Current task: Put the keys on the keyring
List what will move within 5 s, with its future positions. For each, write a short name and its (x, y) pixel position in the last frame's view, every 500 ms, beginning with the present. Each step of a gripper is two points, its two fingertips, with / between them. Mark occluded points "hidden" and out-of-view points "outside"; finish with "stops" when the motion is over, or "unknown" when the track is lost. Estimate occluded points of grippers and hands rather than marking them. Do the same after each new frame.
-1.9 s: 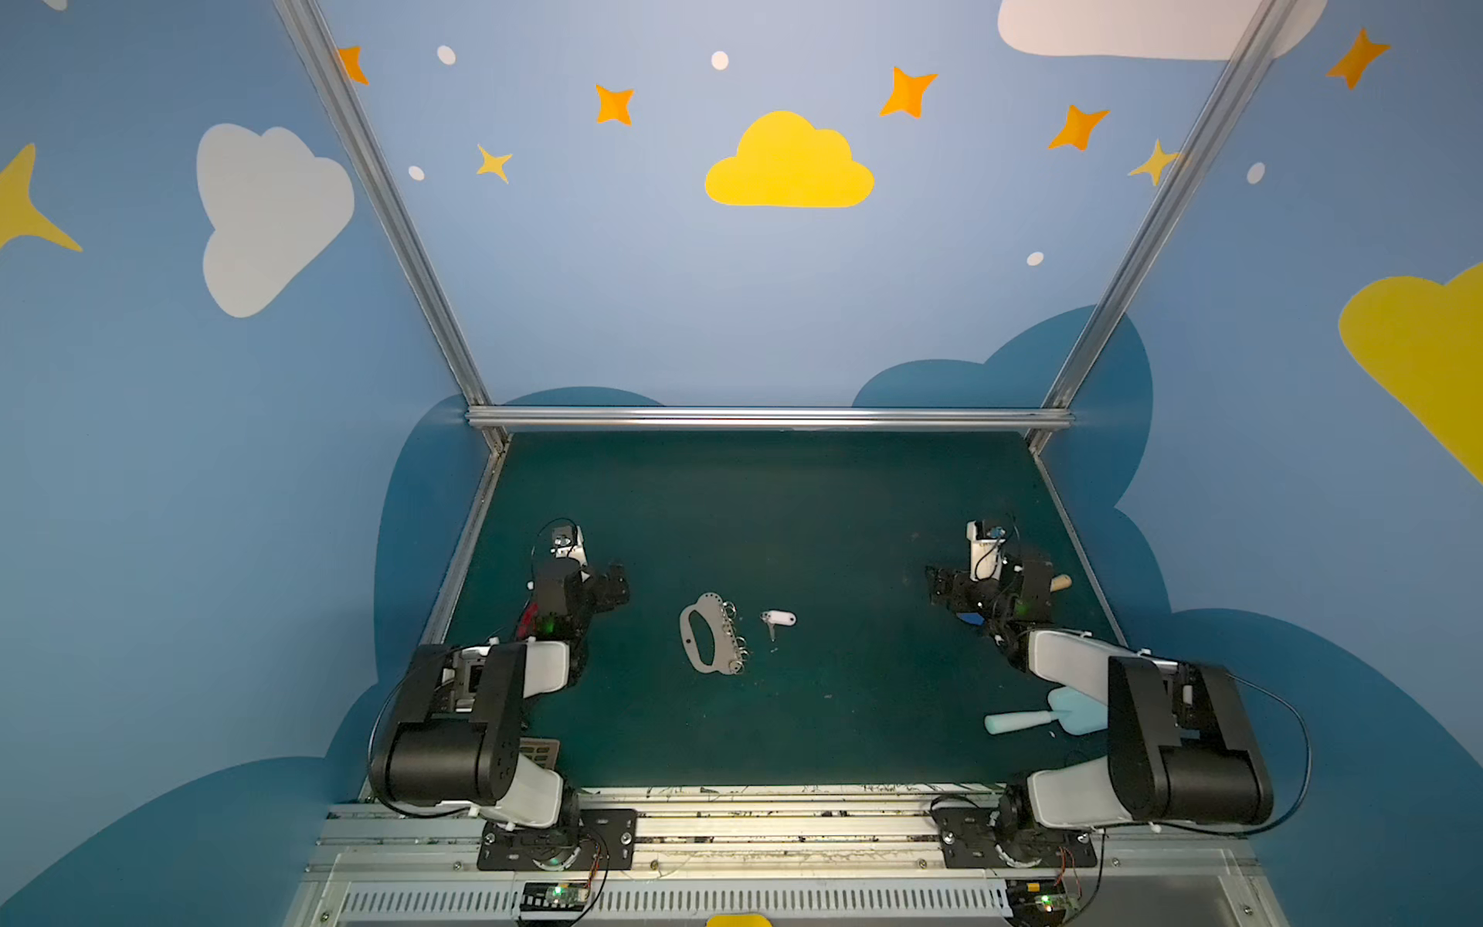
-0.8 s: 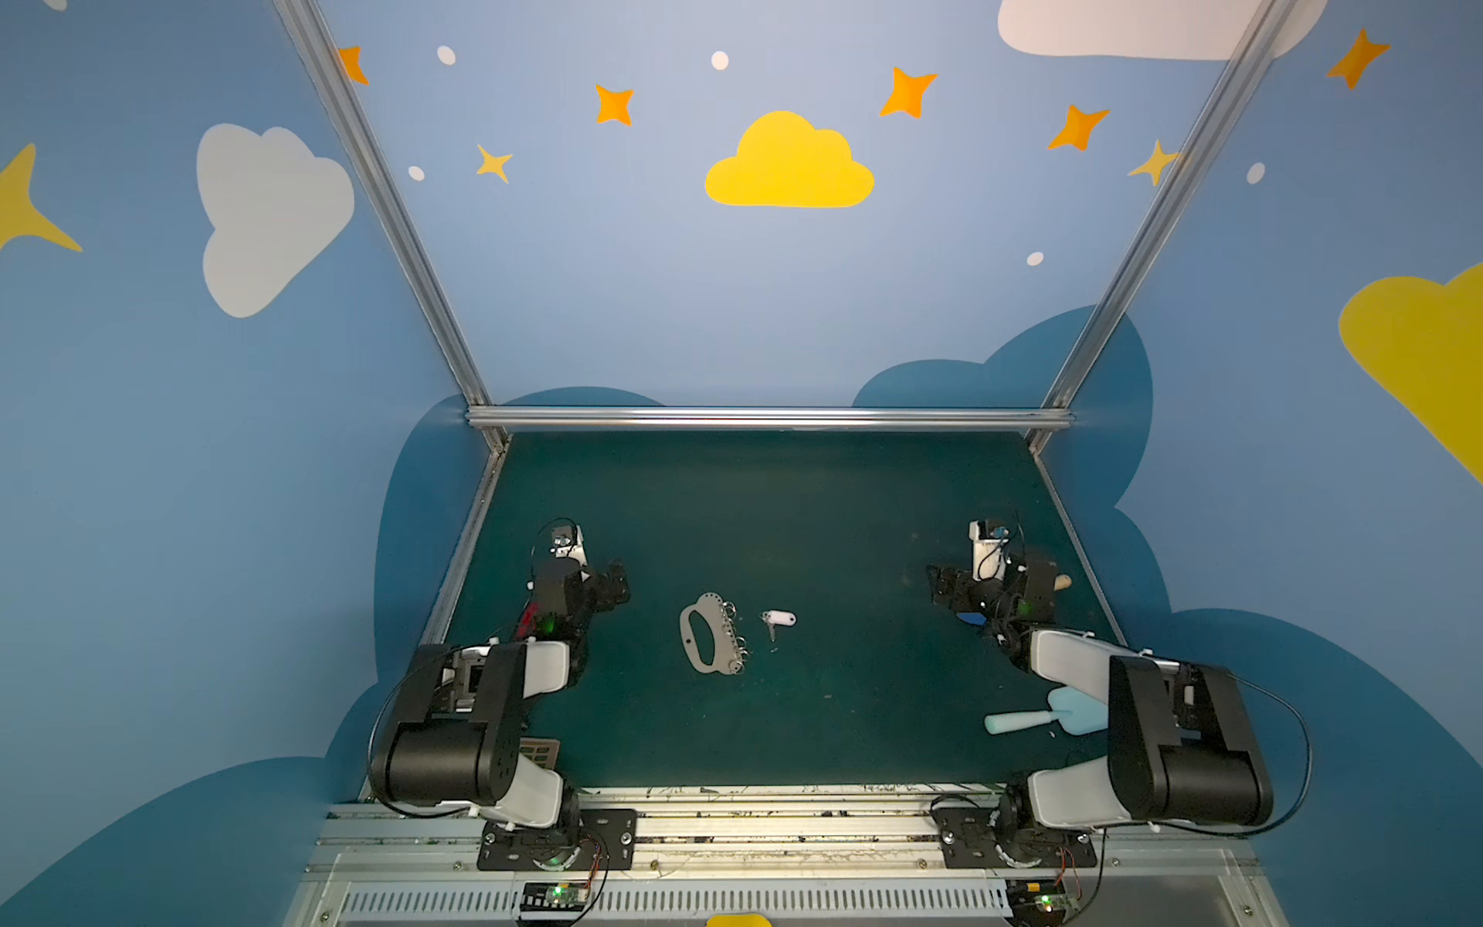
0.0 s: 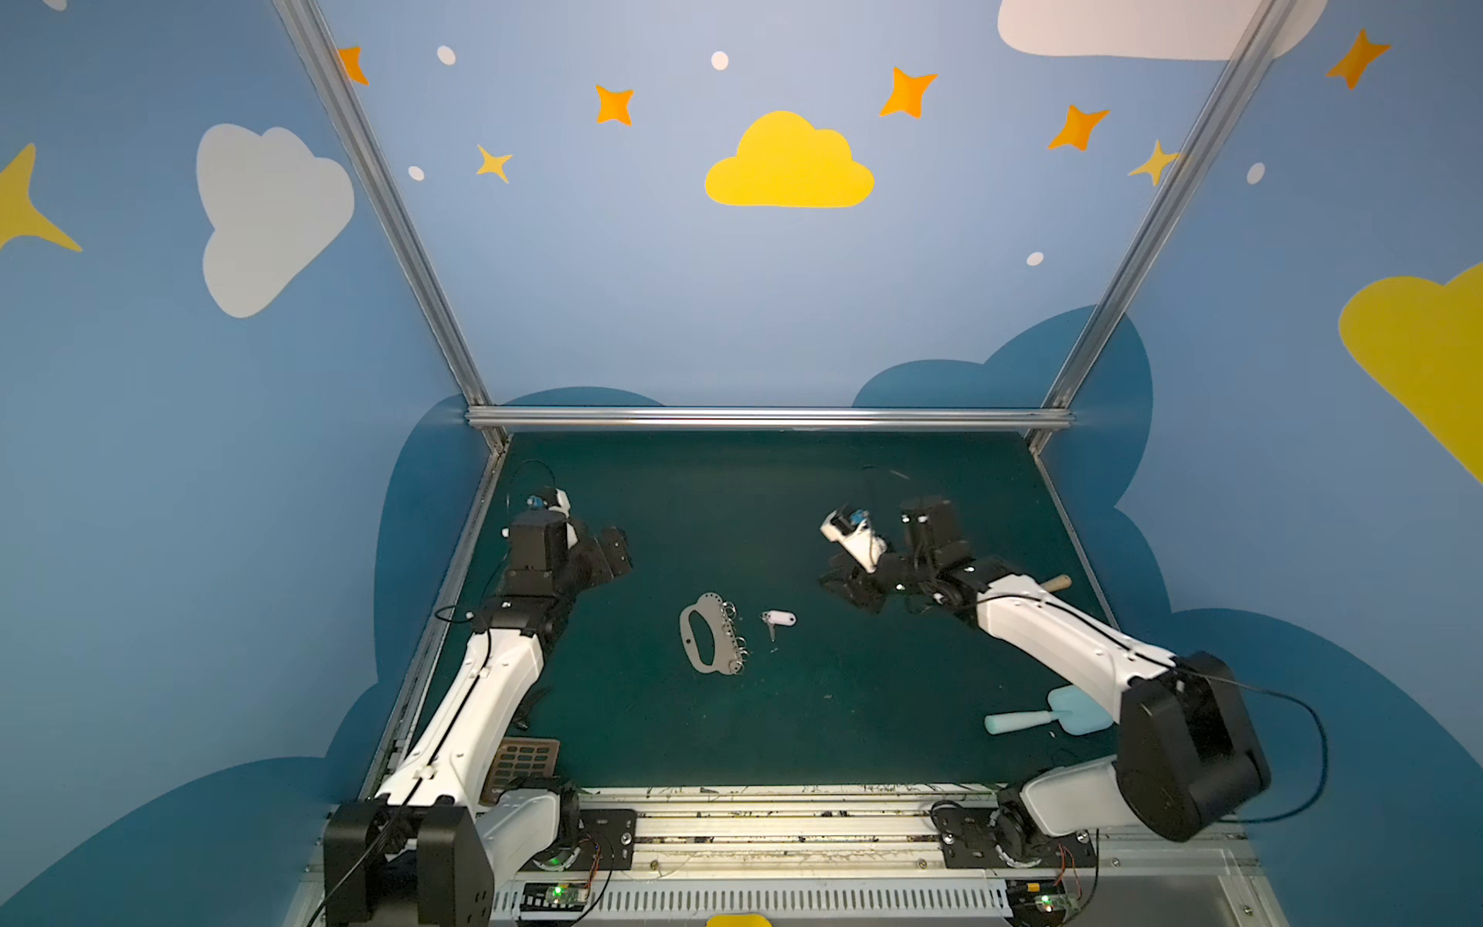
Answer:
grey metal keyring holder with rings: (711, 633) (711, 633) (711, 633) (711, 633) (711, 633) (711, 633) (711, 633) (717, 629) (737, 620) (761, 618) (770, 619)
left gripper: (630, 565)/(623, 538) (646, 591)/(642, 561) (650, 591)/(645, 561) (653, 591)/(648, 561) (653, 591)/(651, 561) (653, 591)/(651, 561) (653, 591)/(651, 561) (652, 590)/(651, 558) (659, 608)/(668, 574) (696, 633)/(710, 606) (738, 641)/(741, 618)
right gripper: (820, 586)/(832, 565) (748, 651)/(746, 630) (748, 647)/(743, 627) (748, 643)/(740, 624) (743, 638)/(732, 620) (740, 641)/(728, 622) (738, 642)/(731, 630) (741, 635)/(736, 627) (755, 618)/(752, 611) (773, 611)/(772, 604) (778, 613)/(778, 606)

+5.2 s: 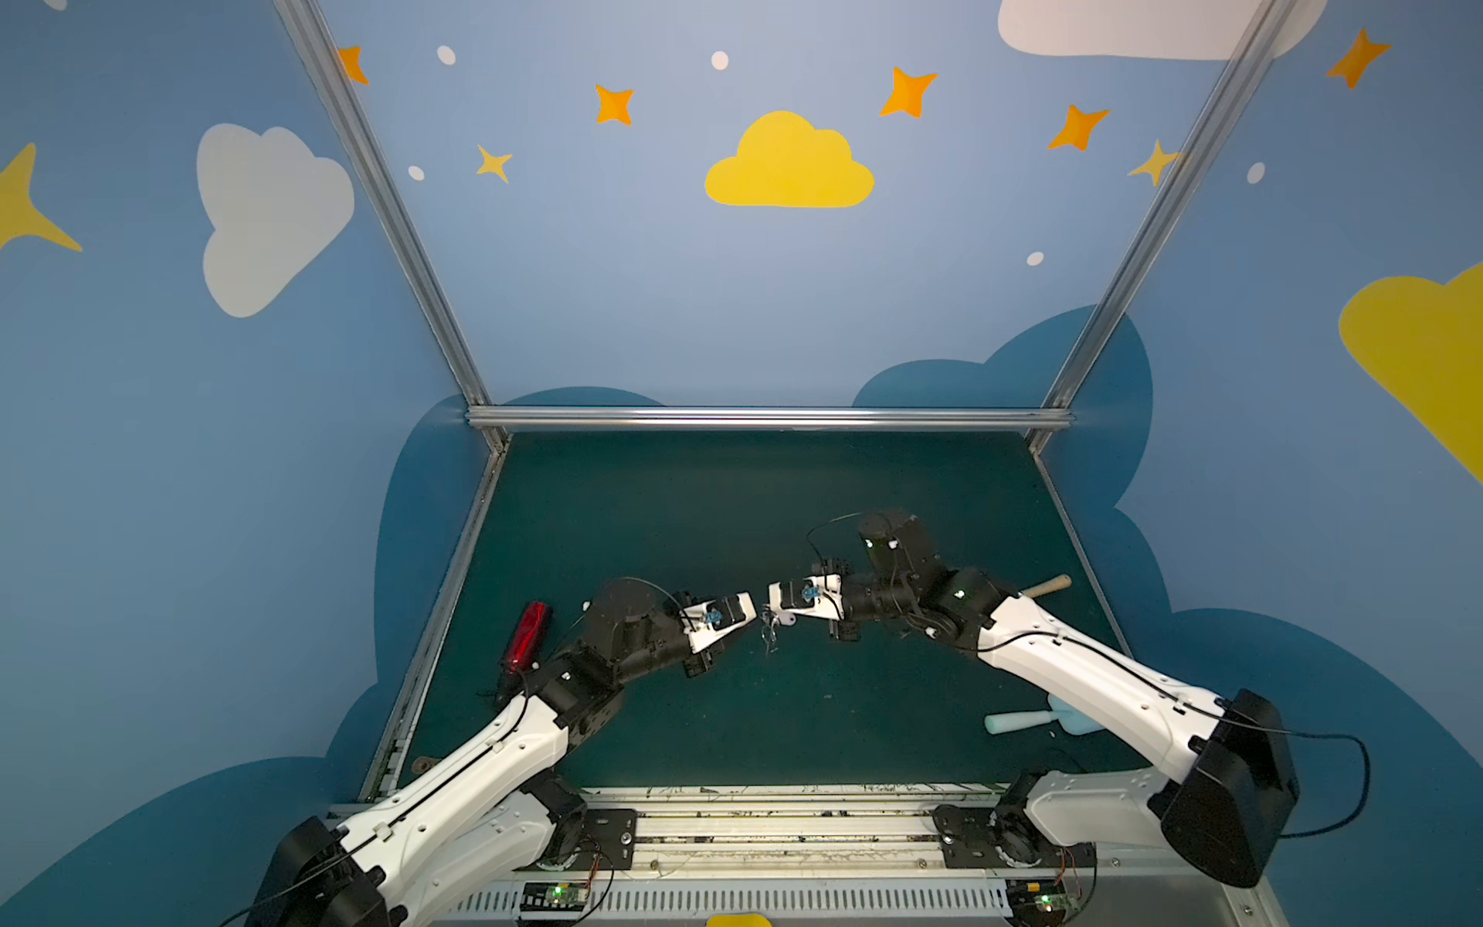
left gripper: (751, 640)/(746, 616) (762, 647)/(755, 623) (767, 647)/(760, 626) (772, 644)/(765, 626) (763, 641)/(756, 620) (770, 633)/(764, 613) (774, 635)/(770, 620) (775, 635)/(772, 625) (778, 636)/(775, 629) stops

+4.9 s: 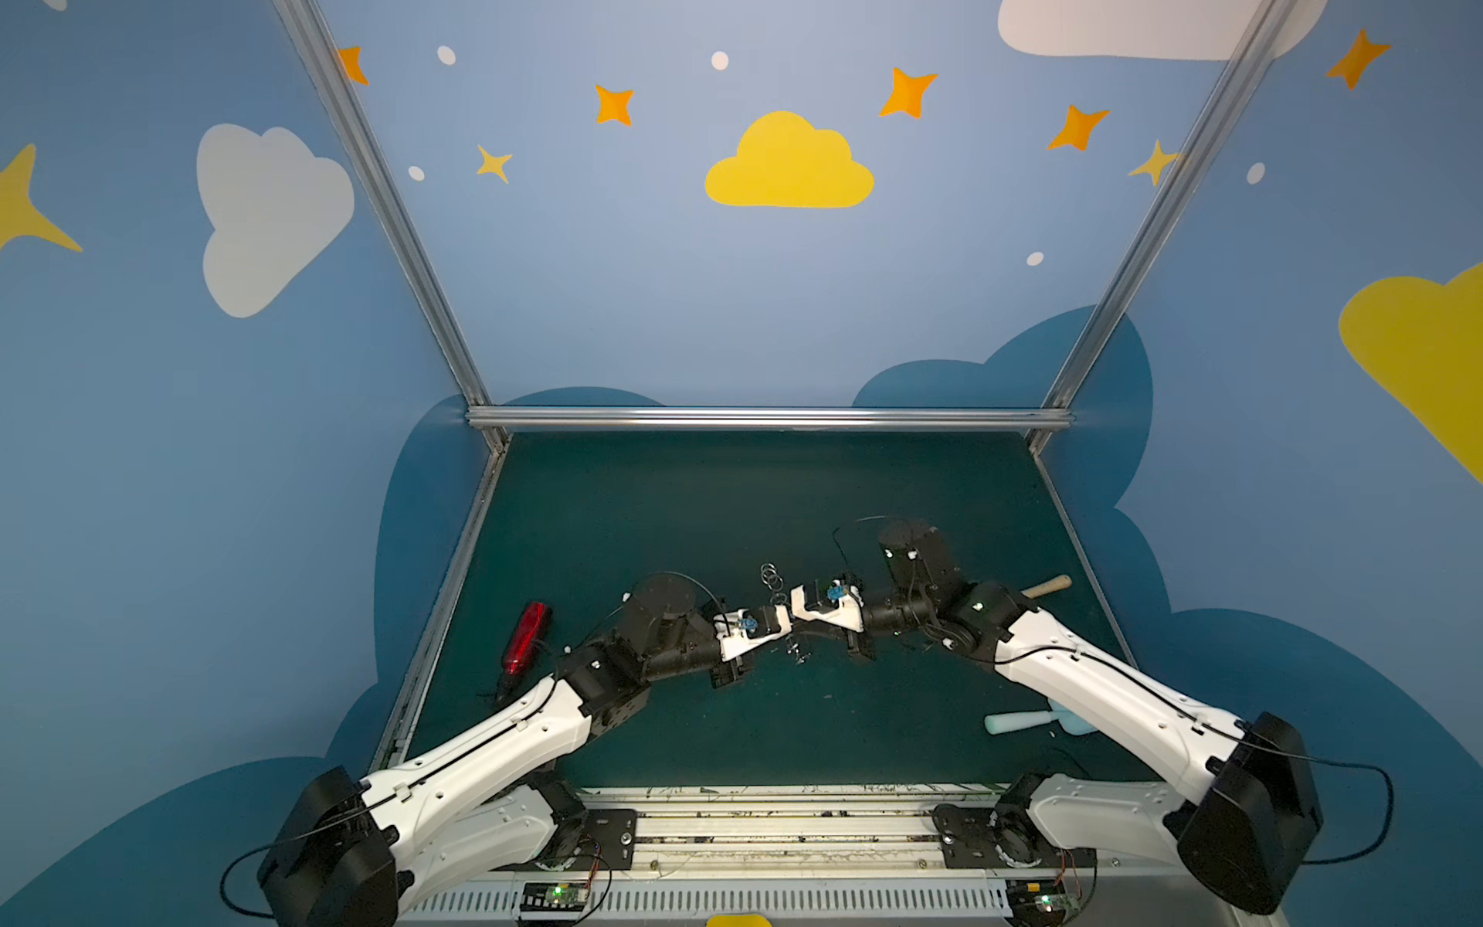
grey metal keyring holder with rings: (786, 621) (796, 647) (798, 648) (799, 650) (798, 655) (780, 649) (745, 674) stops
left gripper: (786, 640)/(783, 633) (786, 642)/(783, 635) (786, 643)/(784, 636) (789, 648)/(787, 641) (790, 651)/(788, 642) (790, 651)/(784, 633) (781, 644)/(772, 619) (748, 655)/(741, 632) (707, 653)/(716, 628) stops
right gripper: (793, 633)/(790, 619) (795, 637)/(792, 621) (796, 638)/(793, 622) (799, 641)/(794, 625) (799, 642)/(795, 626) (799, 640)/(797, 622) (808, 641)/(808, 620) (794, 659)/(802, 638) (768, 706)/(774, 683) (759, 711)/(764, 688) (757, 710)/(759, 688)

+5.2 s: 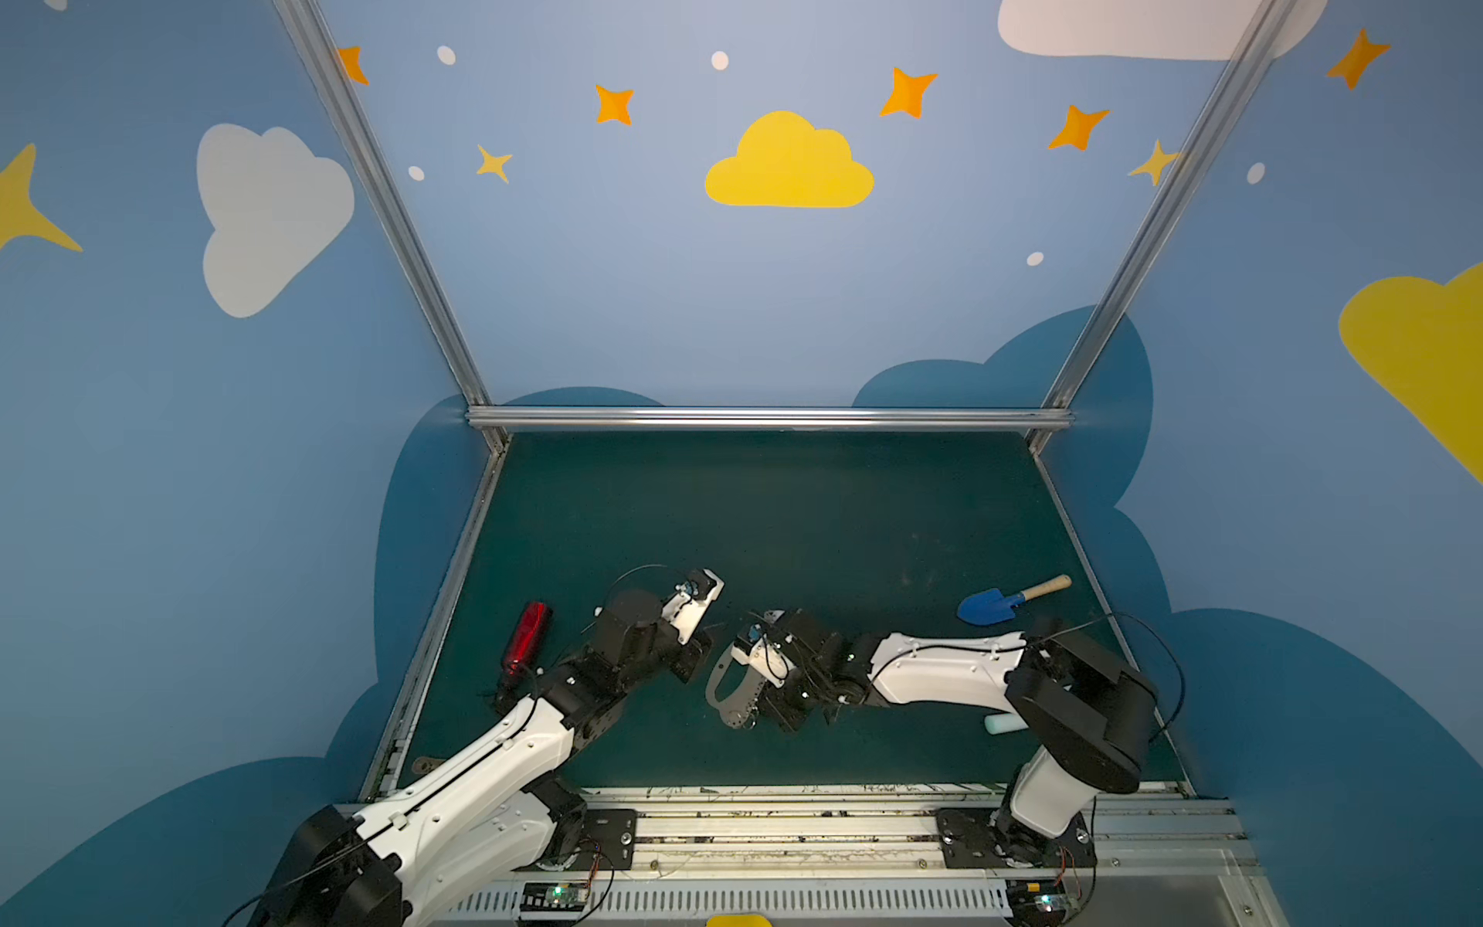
grey metal keyring holder with rings: (741, 681) (742, 681) (747, 677) (762, 668) (774, 662) (782, 653) (788, 648) (794, 648) (801, 659) (807, 675) (809, 686)
left gripper: (704, 663)/(716, 637) (706, 663)/(718, 637) (705, 661)/(717, 635) (713, 658)/(725, 631) (742, 670)/(744, 646) (756, 663)/(755, 641) (764, 660)/(762, 639) (766, 656)/(763, 635) (759, 658)/(759, 636) (757, 670)/(757, 647) (769, 689)/(765, 668)
right gripper: (755, 709)/(758, 688) (756, 701)/(756, 692) (760, 694)/(762, 687) (771, 680)/(773, 673) (779, 673)/(781, 666) (792, 657)/(792, 650) (801, 649)/(801, 642) (808, 650)/(810, 643) (810, 660)/(811, 653) (809, 676)/(809, 669) (811, 691)/(811, 684)

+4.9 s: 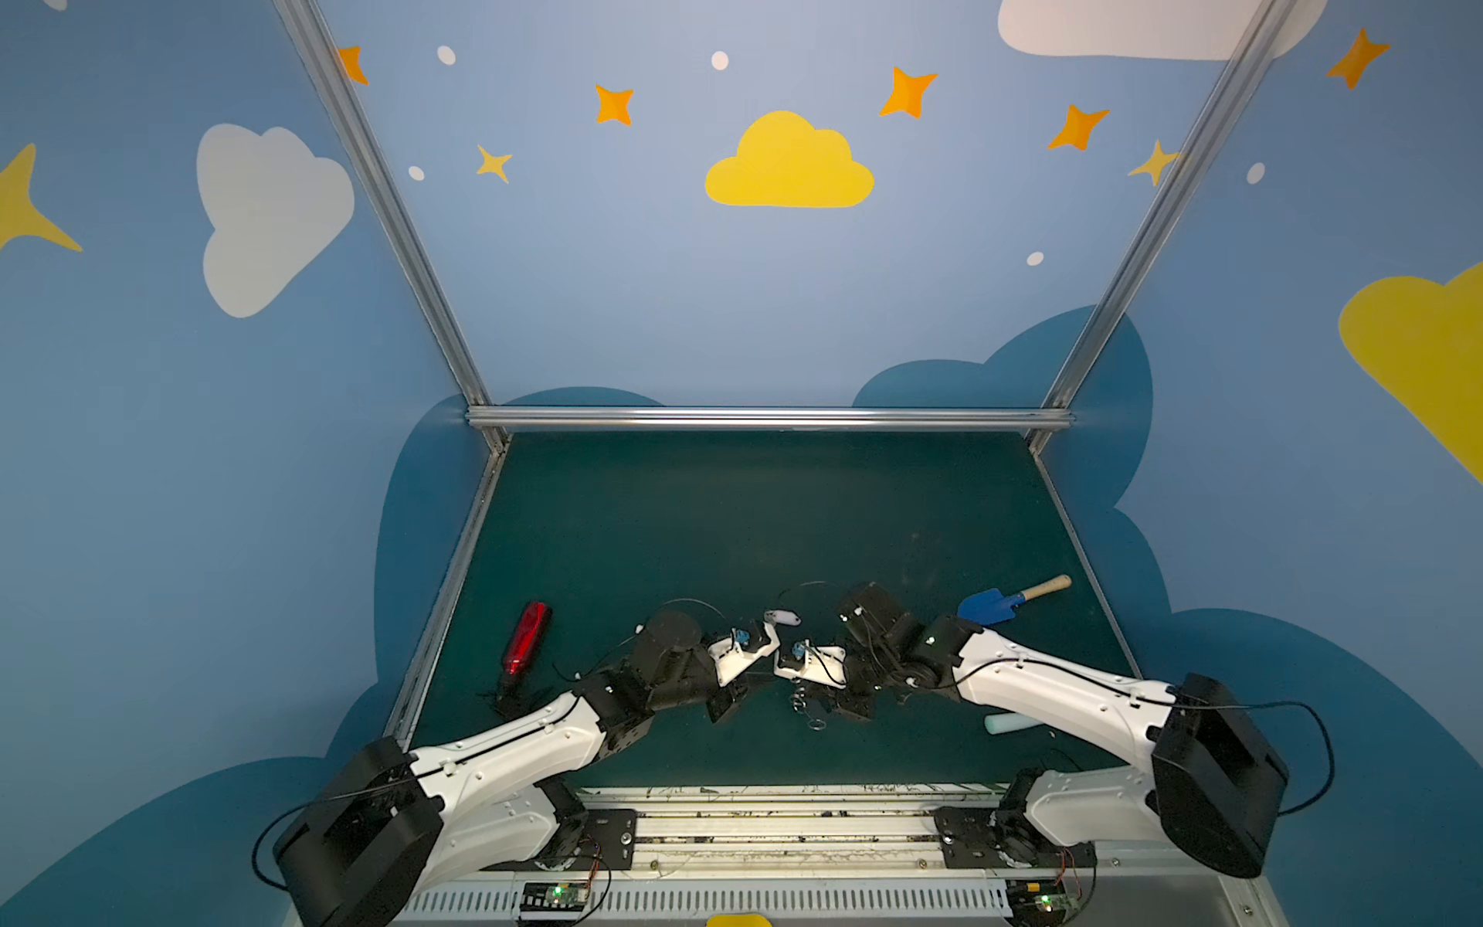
left gripper: (767, 686)/(762, 665) (779, 700)/(774, 679) (776, 693)/(774, 674) (776, 693)/(774, 674) (788, 684)/(784, 666) (791, 683)/(789, 668) (795, 681)/(793, 672) (795, 679)/(793, 672) (795, 679)/(793, 672) (793, 672)/(790, 665) (794, 663)/(791, 656)
right gripper: (811, 691)/(811, 684) (811, 691)/(811, 684) (813, 691)/(813, 684) (815, 691)/(815, 684) (815, 691)/(815, 684) (813, 690)/(813, 683) (811, 686)/(811, 678) (811, 688)/(811, 674) (823, 658)/(827, 642) (816, 663)/(820, 649) (814, 659)/(817, 649)

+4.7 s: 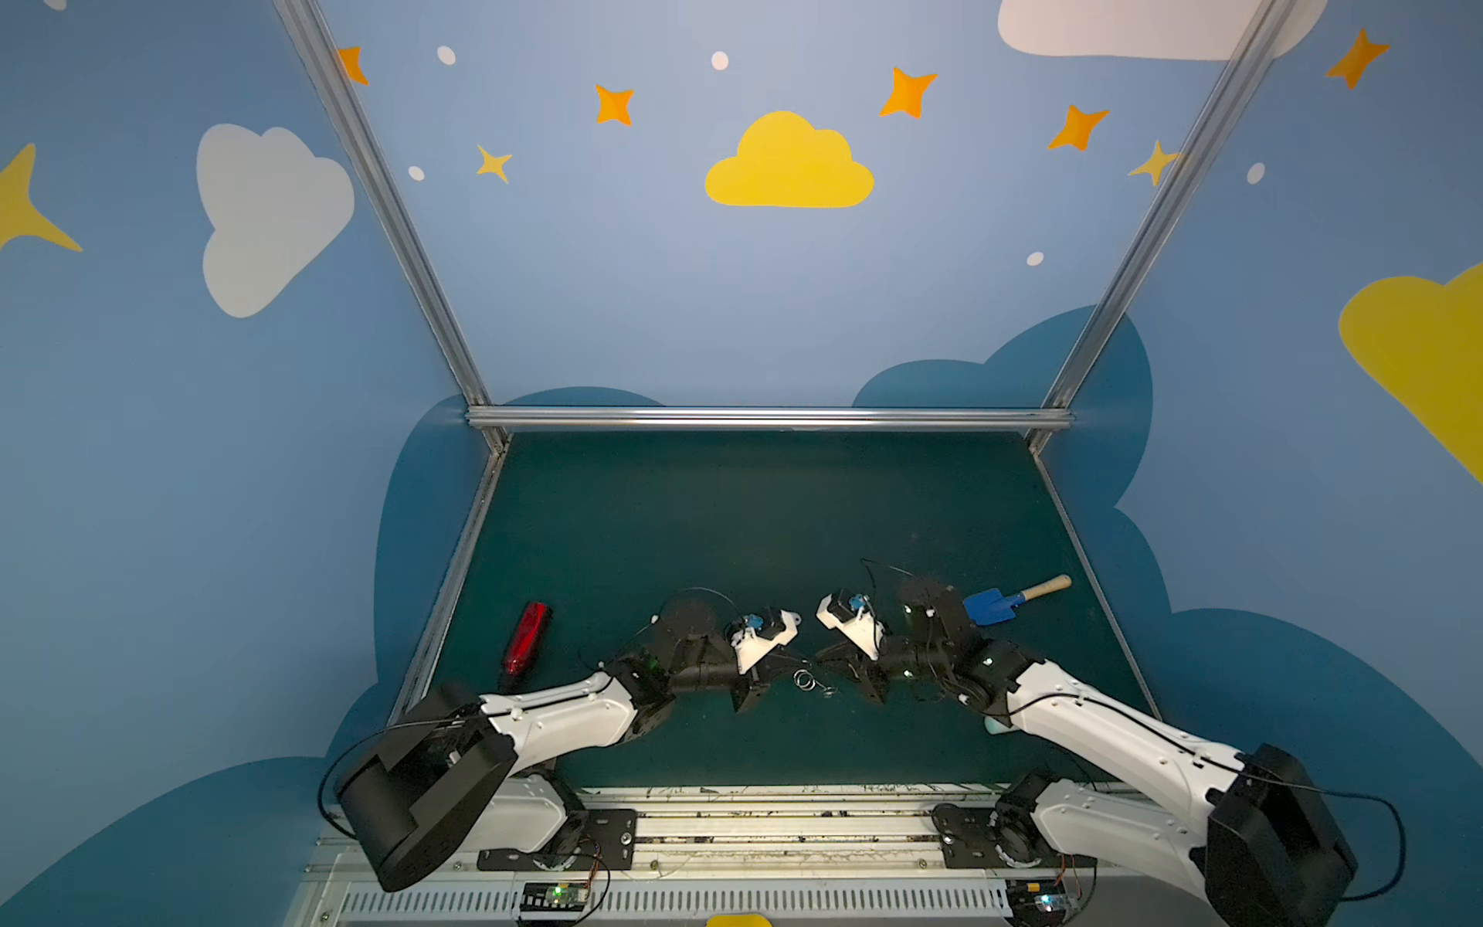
grey metal keyring holder with rings: (804, 670) (804, 663) (805, 659) (809, 656) (813, 652) (817, 650) (818, 644) (819, 638) stops
left gripper: (793, 667)/(790, 660) (794, 661)/(792, 654) (796, 654)/(794, 648) (797, 646)/(795, 639) (795, 633)/(792, 626) (800, 624)/(798, 618) (806, 633)/(804, 626) stops

